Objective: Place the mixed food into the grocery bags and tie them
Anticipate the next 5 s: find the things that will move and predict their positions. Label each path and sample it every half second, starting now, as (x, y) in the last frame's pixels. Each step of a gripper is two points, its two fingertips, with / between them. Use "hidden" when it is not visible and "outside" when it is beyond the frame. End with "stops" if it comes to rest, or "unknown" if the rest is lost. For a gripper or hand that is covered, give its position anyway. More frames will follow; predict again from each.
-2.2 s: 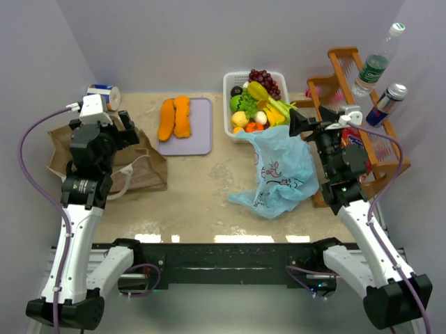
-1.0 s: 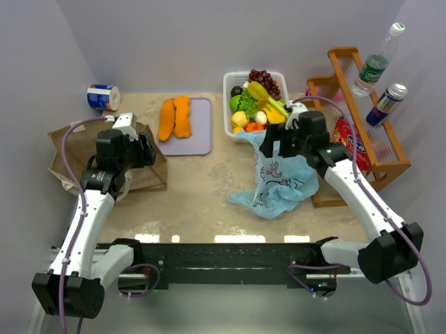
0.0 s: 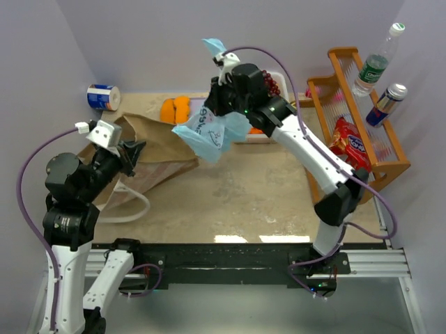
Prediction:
brown tote bag: (136, 161) (160, 168) (188, 172) (209, 168) (220, 160) (220, 157) (220, 157) (221, 156) (237, 161) (245, 168) (244, 169)
light blue plastic bag: (212, 122) (197, 114) (186, 124) (183, 126) stops
robot's left gripper: (144, 139)/(144, 139) (169, 158)/(170, 158) (205, 153)/(205, 154) (254, 153)/(255, 153) (247, 134)/(263, 150) (195, 112)/(216, 131) (200, 108)/(216, 129) (208, 130)/(208, 130) (223, 150)/(223, 150) (223, 147)/(223, 147) (224, 146)/(224, 146)
robot's right gripper: (206, 103)/(206, 103) (189, 117)/(190, 117) (217, 97)/(239, 94) (262, 131)/(287, 130) (268, 139)/(293, 141) (252, 150)/(274, 149) (251, 154)/(265, 153) (260, 143)/(260, 142) (251, 106)/(253, 105) (243, 106)/(264, 100) (323, 100)/(355, 107)

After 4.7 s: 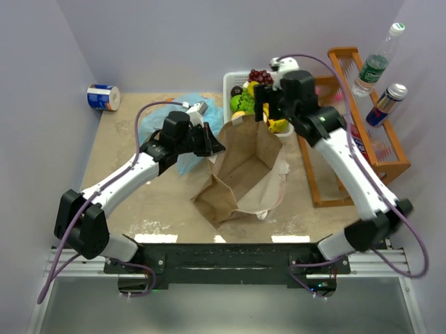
blue and silver drink can: (386, 105) (386, 105) (386, 105) (386, 105) (386, 105) (384, 105) (371, 90) (272, 118) (252, 154) (259, 164) (258, 166)
robot's left gripper: (224, 148)/(224, 148) (223, 146)/(223, 146) (222, 146)/(222, 146) (222, 146)/(222, 146) (220, 146)/(220, 146) (219, 146)/(219, 146) (219, 146)/(219, 146) (218, 146)/(218, 146) stops
robot's right gripper: (256, 107)/(282, 102) (337, 112)/(369, 122) (365, 120)/(392, 134) (367, 114)/(392, 128) (366, 111)/(390, 122) (371, 111)/(386, 118) (357, 100)/(375, 105) (250, 126)/(264, 121) (246, 167)/(258, 161) (256, 176)/(268, 171) (254, 181)/(272, 173)

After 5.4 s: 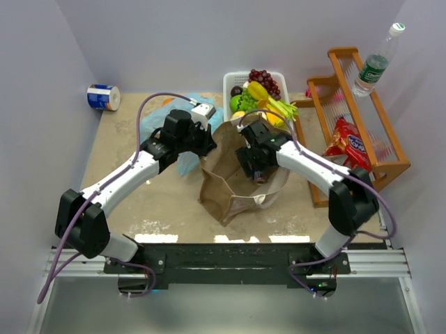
green-label water bottle: (376, 62) (376, 62) (376, 62) (376, 62) (376, 62) (375, 60) (346, 60) (270, 109) (233, 148) (237, 167) (239, 171)
robot's right gripper: (250, 172)/(270, 162) (300, 96)/(330, 98) (348, 87)/(374, 95) (352, 88)/(374, 96) (352, 83)/(374, 89) (352, 79)/(370, 82) (326, 73)/(346, 73) (241, 114)/(258, 104) (230, 177)/(243, 168) (240, 204)/(254, 198) (241, 205)/(255, 199)

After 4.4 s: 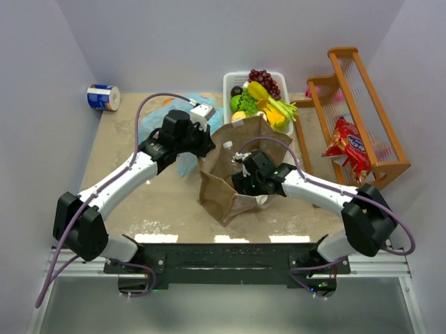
red snack packet: (349, 148) (349, 148) hidden hidden hidden (349, 148) (349, 148) (340, 142) (311, 121) (289, 118) (265, 139)
robot's right gripper: (239, 203)/(253, 197) (241, 205)/(255, 200) (240, 201)/(260, 192) (269, 157)/(296, 154) (308, 144)/(338, 149) (308, 141)/(332, 154) (325, 146)/(337, 155) (318, 141)/(318, 141) (298, 108)/(298, 108) (290, 93)/(290, 93) (253, 114)/(253, 114)

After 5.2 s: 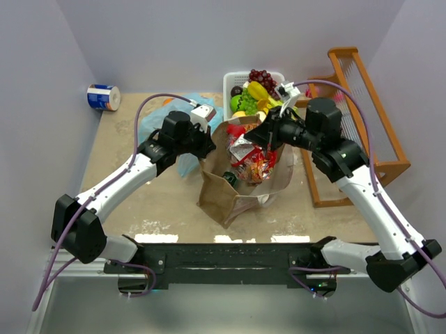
brown tote bag: (245, 170) (244, 170) (243, 170) (240, 165) (230, 152) (219, 139) (198, 130) (140, 136) (114, 151) (113, 165) (116, 169)
green-label water bottle: (233, 173) (233, 173) hidden hidden hidden hidden hidden (124, 148) (115, 159) (107, 172) (112, 176)
red snack packet: (251, 153) (254, 166) (242, 178) (237, 171) (227, 162) (217, 154) (197, 148) (140, 152) (113, 165) (108, 179) (109, 181)
robot's left gripper: (215, 146)/(215, 146) (215, 146)/(215, 146) (215, 146)/(215, 146) (214, 146)/(214, 146) (215, 146)/(215, 146) (217, 144)/(217, 144) (174, 104)/(174, 104) (96, 111)/(96, 111) (74, 134)/(74, 134) (75, 153)/(75, 153) (47, 116)/(75, 104)
robot's right gripper: (246, 133)/(246, 133) (233, 164)/(233, 164) (215, 177)/(219, 176) (253, 149)/(280, 150) (276, 181)/(288, 183) (281, 157)/(281, 157) (204, 121)/(204, 121) (149, 137)/(149, 137) (130, 152)/(130, 152) (126, 162)/(127, 162) (125, 149)/(143, 130)

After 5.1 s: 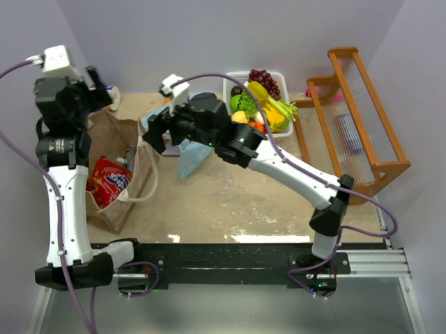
light blue plastic bag: (185, 127) (185, 127) (185, 127) (185, 125) (193, 126) (221, 147) (235, 160) (234, 160) (233, 156) (228, 144) (223, 144)
robot's left gripper: (71, 91)/(101, 84) (128, 99)/(154, 100) (123, 99)/(150, 100) (122, 98)/(150, 100) (150, 97)/(174, 105) (175, 100)/(195, 120) (190, 148)/(204, 158) (220, 139)/(232, 152) (238, 162)/(238, 162) (218, 139)/(218, 139) (217, 139)/(217, 139)
robot's right gripper: (144, 137)/(165, 119) (180, 180)/(200, 171) (176, 173)/(196, 172) (185, 165)/(187, 165) (207, 132)/(207, 132) (254, 128)/(254, 128) (259, 134)/(259, 134) (254, 136)/(254, 136) (255, 134)/(255, 134) (243, 121)/(261, 115) (202, 155)/(208, 152)

